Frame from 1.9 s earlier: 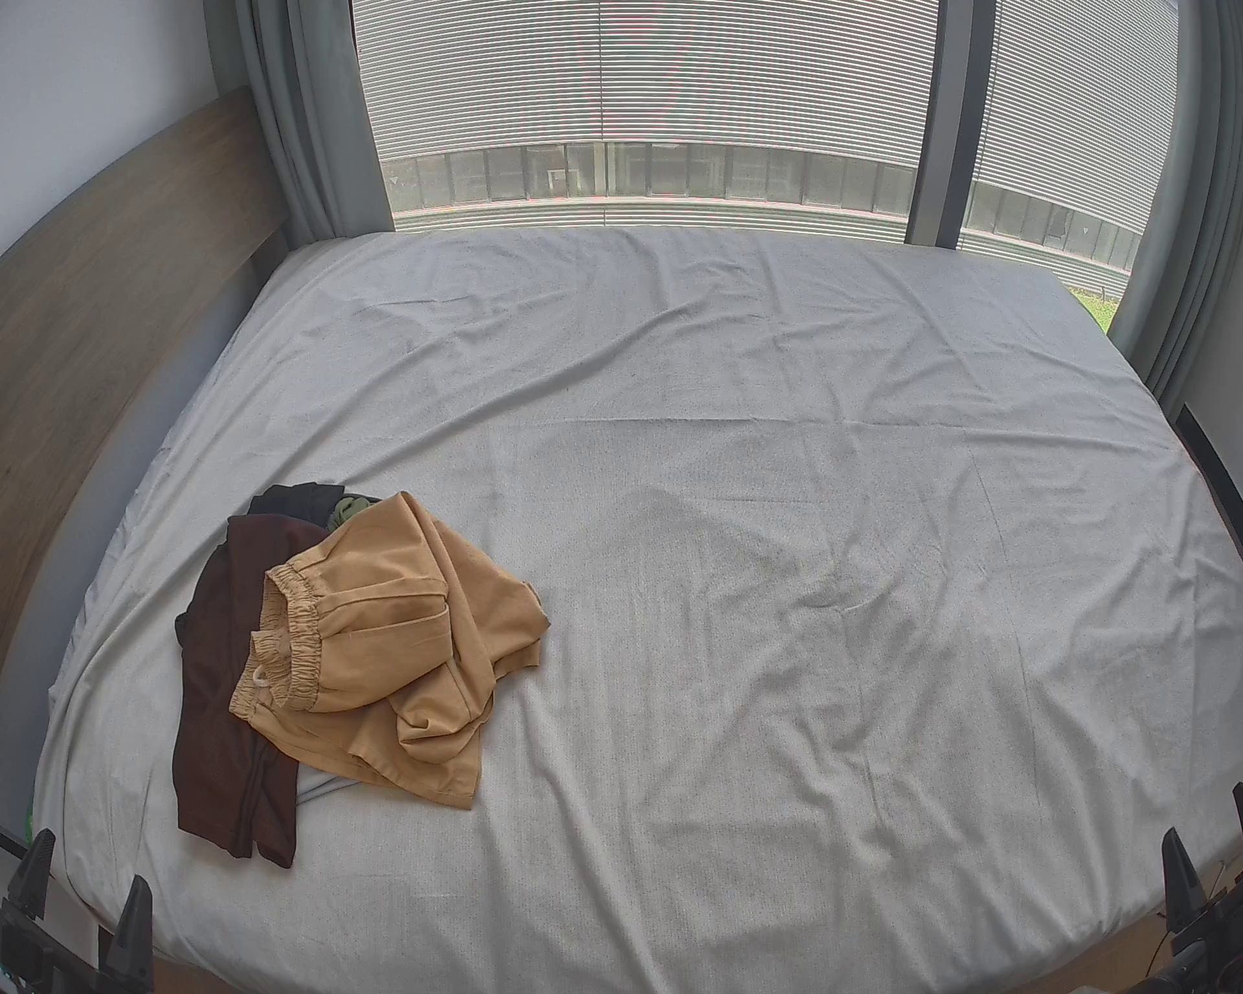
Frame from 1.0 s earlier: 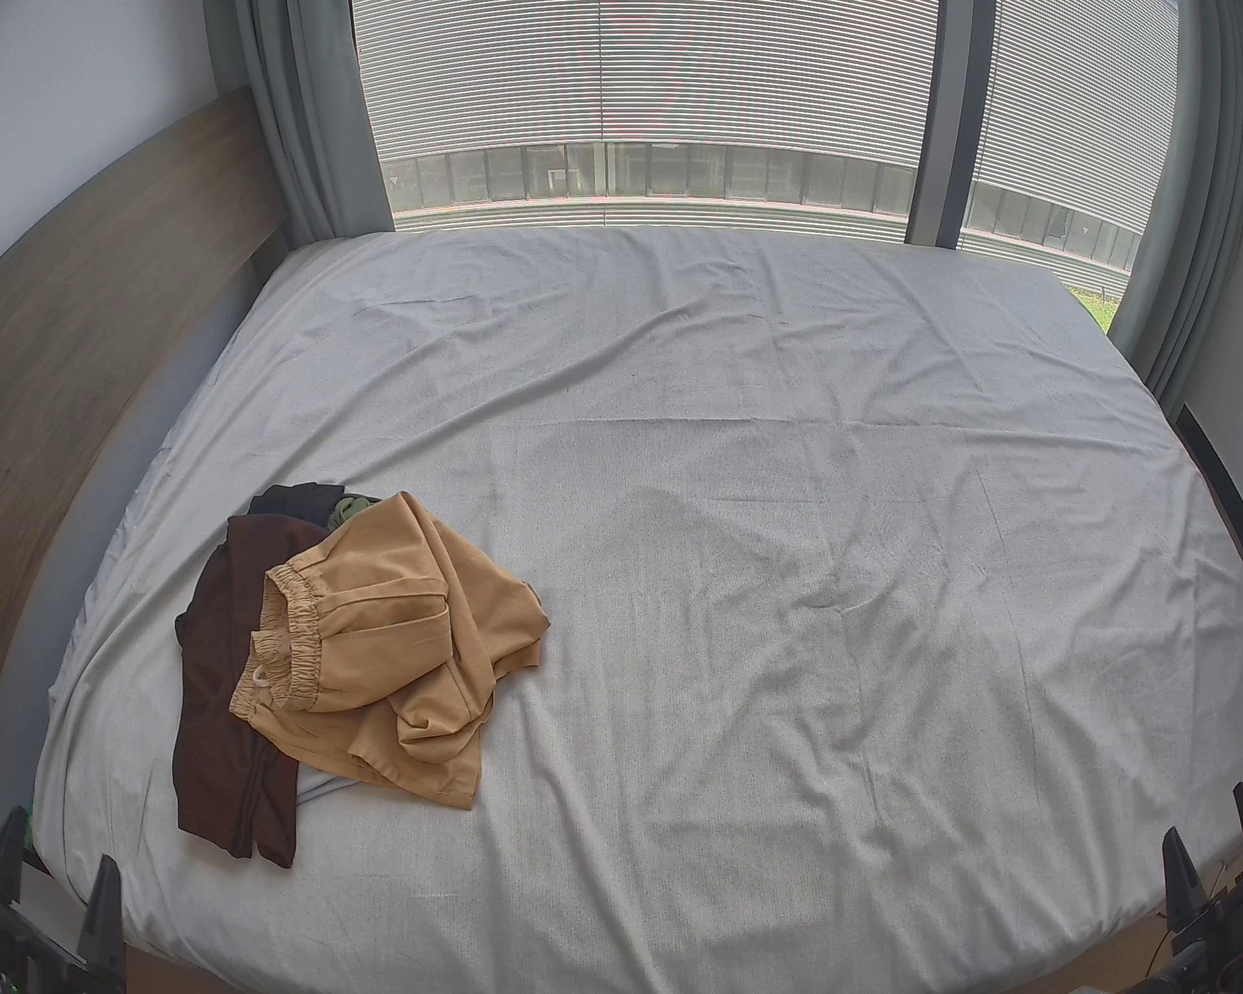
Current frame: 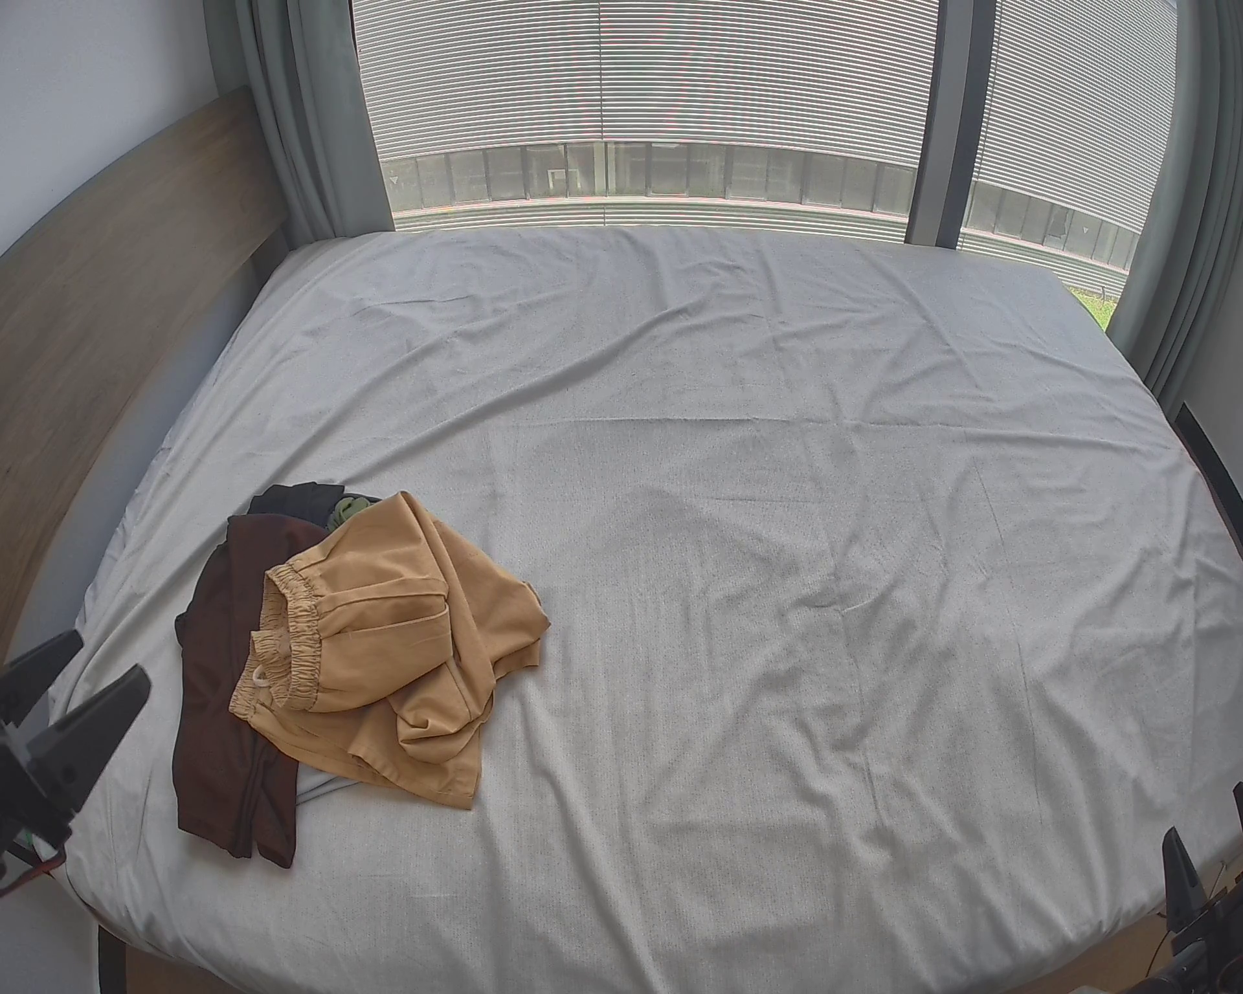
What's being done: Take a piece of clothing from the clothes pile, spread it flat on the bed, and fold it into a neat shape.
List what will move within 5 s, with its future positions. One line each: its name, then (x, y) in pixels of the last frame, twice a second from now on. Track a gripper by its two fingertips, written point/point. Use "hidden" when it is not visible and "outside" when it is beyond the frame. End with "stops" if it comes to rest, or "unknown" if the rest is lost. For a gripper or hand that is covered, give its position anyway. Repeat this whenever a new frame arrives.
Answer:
robot's left gripper: (75, 636)/(136, 675) (165, 578)/(238, 591) (207, 607)/(277, 610) (241, 603)/(308, 601) (263, 633)/(328, 629) (276, 637)/(339, 630) (293, 631)/(355, 622) (313, 633)/(374, 625) (327, 617)/(366, 609) (353, 602)/(356, 601) (386, 538)/(390, 537)

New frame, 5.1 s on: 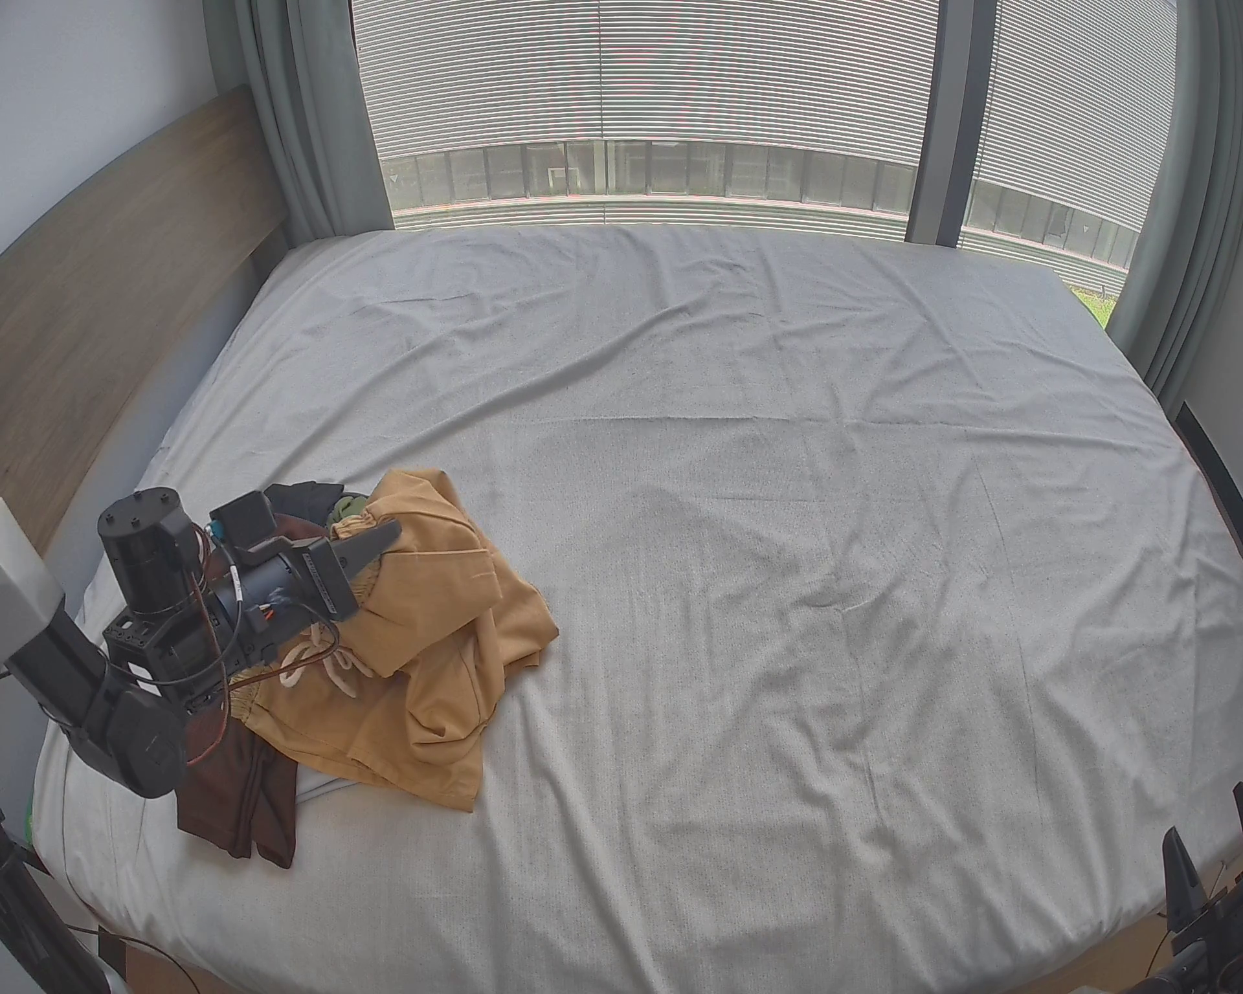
tan drawstring shorts: (408, 645) (419, 638) (447, 624) (531, 593) (631, 543) (715, 511) (673, 533) (627, 568) (596, 582) (588, 578) (583, 571)
robot's left gripper: (391, 526)/(395, 526) (430, 495)/(434, 495) (474, 431)/(477, 430) (554, 375)/(559, 374) (639, 274)/(644, 272) (771, 158)/(777, 154) (658, 241)/(663, 238) (581, 309)/(585, 307) (530, 336)/(534, 334) (501, 316)/(504, 315) (493, 305)/(497, 304)
robot's right gripper: (1176, 824)/(1240, 782) (1176, 824)/(1240, 782) (1177, 824)/(1240, 782) (1176, 824)/(1240, 782) (1176, 824)/(1240, 782) (1176, 824)/(1240, 782) (1176, 824)/(1240, 782) (1176, 824)/(1240, 782) (1176, 824)/(1240, 782) (1176, 825)/(1240, 781) (1240, 751)/outside

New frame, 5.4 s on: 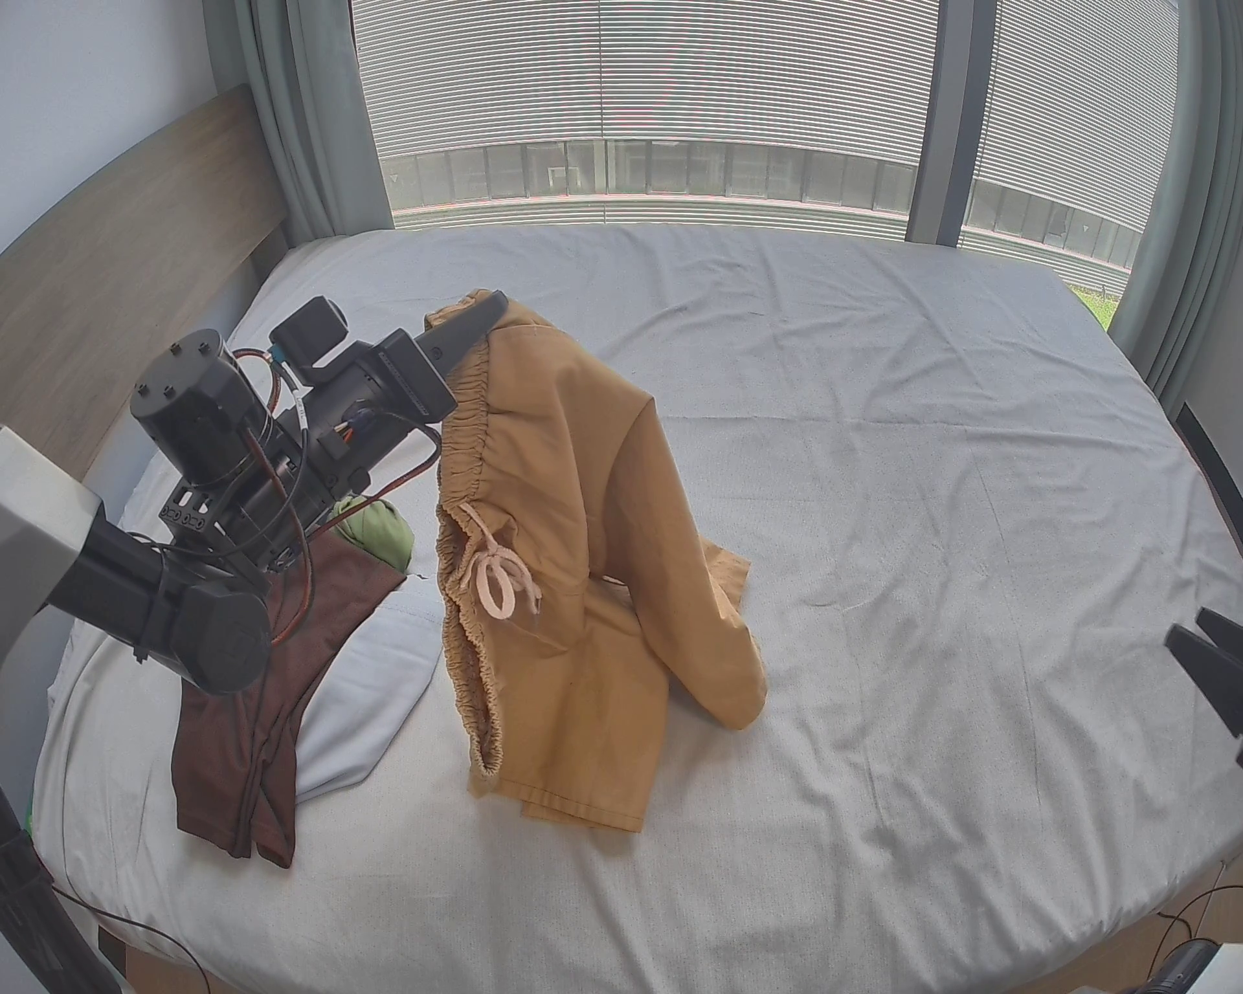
tan drawstring shorts: (579, 565) (577, 574) (575, 581) (570, 580) (566, 577) (565, 577) (567, 576) (585, 577) (622, 599) (603, 613) (573, 613)
robot's left gripper: (495, 299)/(498, 297) (500, 314)/(503, 313) (500, 328)/(504, 327) (488, 324)/(491, 323) (482, 321)/(485, 319) (481, 319)/(485, 318) (481, 319)/(485, 318) (477, 327)/(481, 326) (481, 371)/(485, 370) (455, 398)/(458, 397) (414, 397)/(418, 396)
robot's right gripper: (1182, 626)/(1209, 610) (930, 564)/(995, 567) (770, 606)/(847, 604) (673, 670)/(754, 664) (624, 722)/(705, 713) (600, 708)/(679, 713) (625, 714)/(632, 714) (694, 671)/(698, 672) (772, 646)/(775, 647) (716, 682)/(720, 681) (675, 706)/(749, 702)

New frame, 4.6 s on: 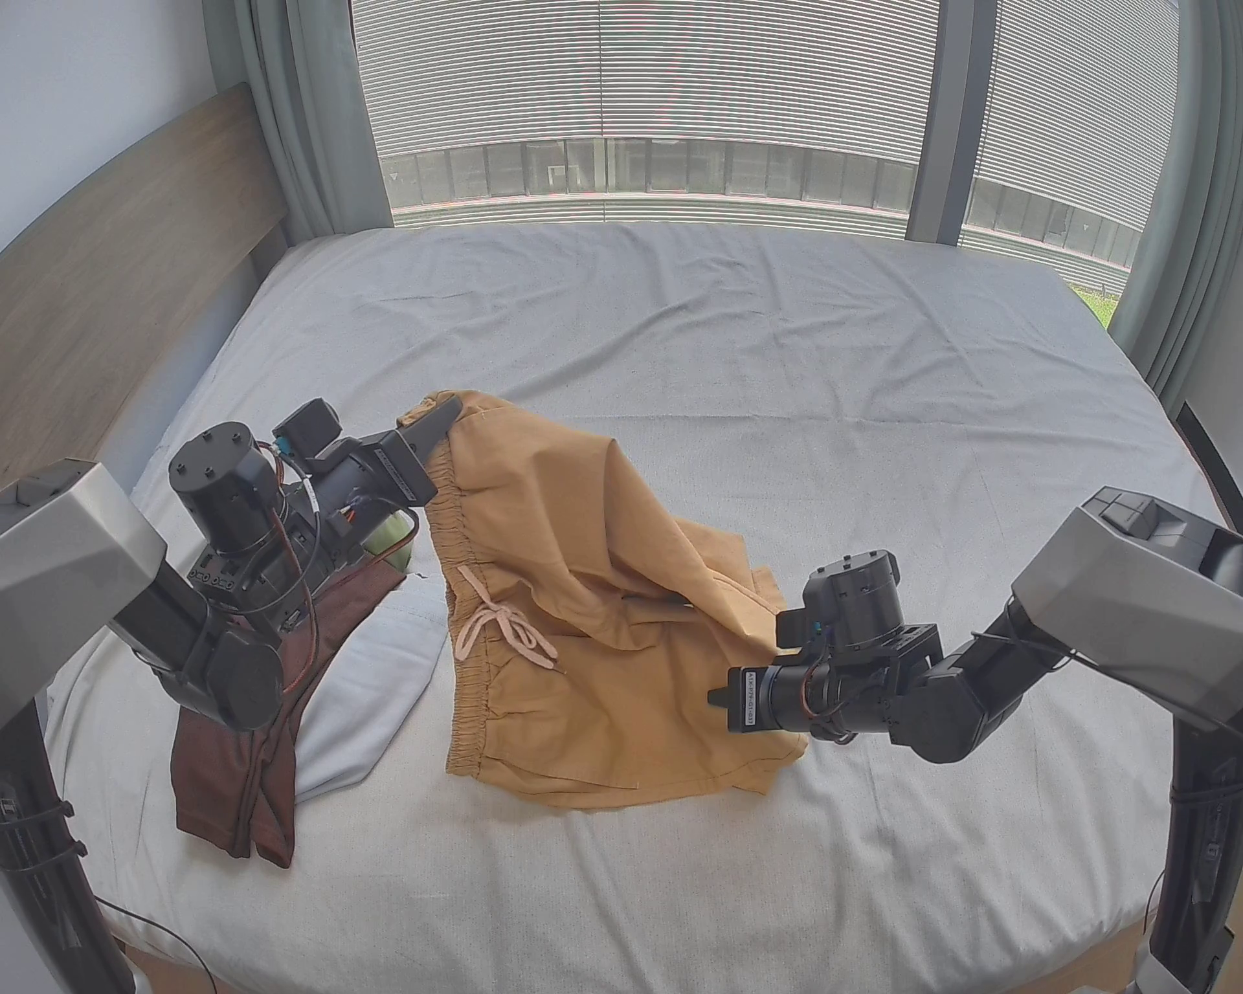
tan drawstring shorts: (596, 615) (571, 612) (565, 608) (563, 610) (563, 609) (563, 607) (561, 604) (561, 604) (567, 592) (584, 591) (580, 595)
robot's left gripper: (449, 402)/(453, 401) (408, 394)/(411, 393) (398, 388)/(401, 387) (398, 391)/(401, 390) (401, 390)/(405, 389) (400, 387)/(404, 386) (403, 383)/(406, 382) (402, 383)/(405, 382) (394, 379)/(397, 378) (403, 381)/(406, 380) (406, 404)/(410, 403)
robot's right gripper: (712, 689)/(715, 689) (691, 700)/(767, 698) (758, 701)/(830, 694) (782, 746)/(853, 725) (767, 751)/(836, 725) (750, 778)/(818, 745) (735, 766)/(802, 732) (765, 736)/(769, 734) (828, 678)/(831, 676) (861, 605)/(865, 604) (852, 610)/(856, 608)

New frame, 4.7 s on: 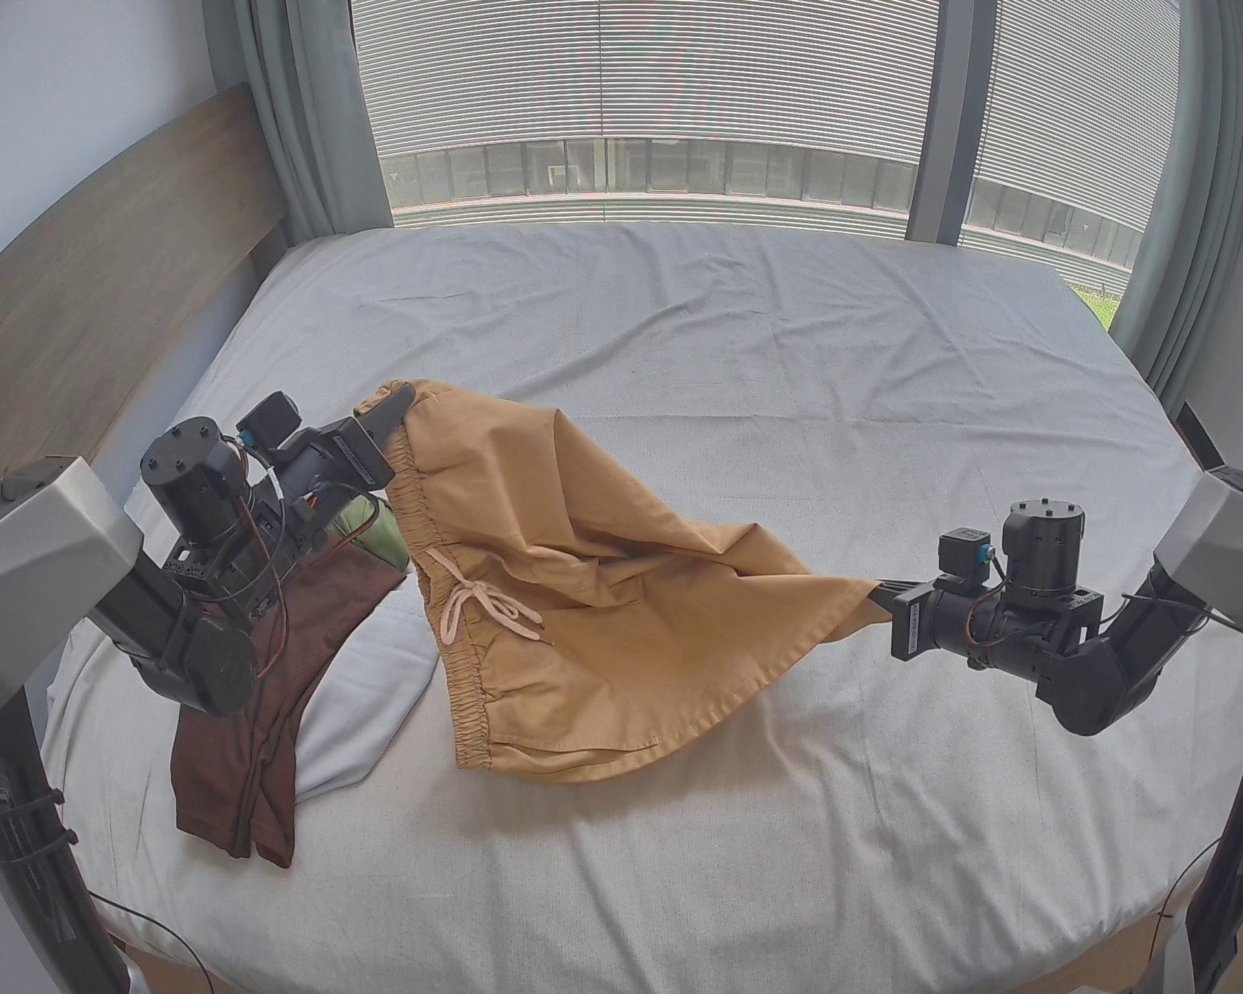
tan drawstring shorts: (590, 590) (574, 599) (566, 605) (567, 607) (566, 606) (565, 604) (565, 604) (573, 606) (596, 613) (609, 628) (610, 631)
robot's left gripper: (405, 390)/(409, 389) (401, 400)/(405, 399) (379, 398)/(383, 396) (383, 397)/(386, 396) (383, 394)/(386, 392) (388, 390)/(391, 389) (389, 388)/(392, 387) (392, 386)/(395, 385) (407, 388)/(410, 387) (436, 418)/(440, 417) (434, 410)/(437, 409)
robot's right gripper: (870, 583)/(873, 582) (828, 658)/(832, 656) (797, 763)/(801, 761) (794, 797)/(797, 795) (759, 800)/(822, 755) (751, 737)/(814, 721) (761, 704)/(809, 700) (780, 712)/(783, 712) (851, 681)/(854, 680) (875, 691)/(878, 690) (853, 749)/(857, 748)

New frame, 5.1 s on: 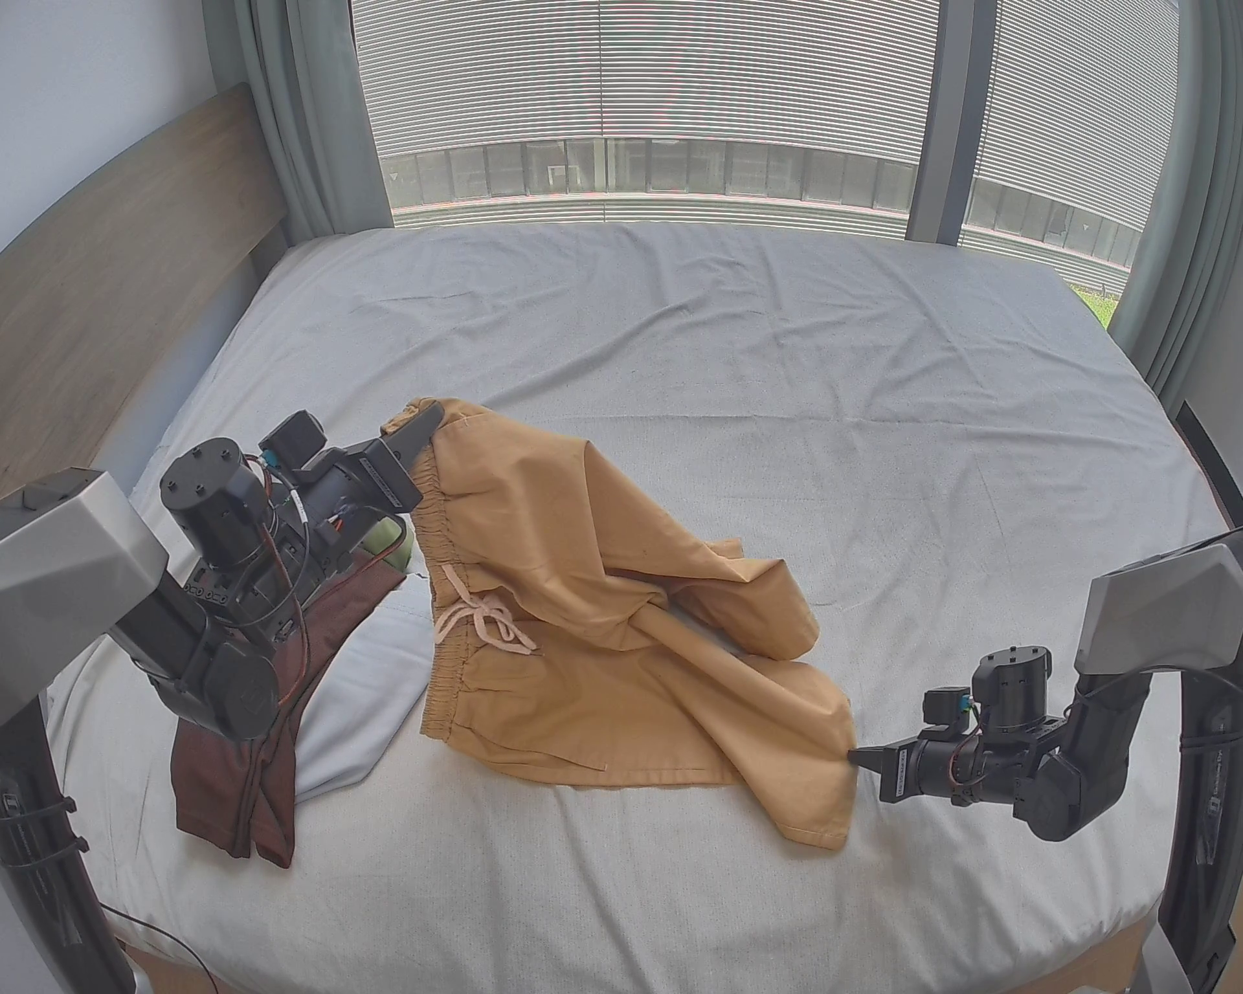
tan drawstring shorts: (610, 631) (608, 629) (605, 627) (602, 626) (601, 625) (600, 632) (600, 640) (600, 648) (600, 658) stops
robot's left gripper: (433, 409)/(437, 408) (432, 405)/(435, 404) (425, 395)/(429, 394) (424, 391)/(427, 389) (423, 390)/(427, 389) (422, 399)/(426, 398) (409, 436)/(412, 435) (404, 455)/(408, 454) (409, 471)/(413, 470) stops
robot's right gripper: (852, 749)/(856, 748) (813, 690)/(874, 680) (790, 601)/(841, 620) (772, 591)/(819, 615) (752, 617)/(801, 639) (783, 601)/(785, 602) (823, 549)/(826, 550) (821, 688)/(823, 687) (798, 811)/(800, 809) (783, 802)/(834, 777) (779, 708)/(831, 693)

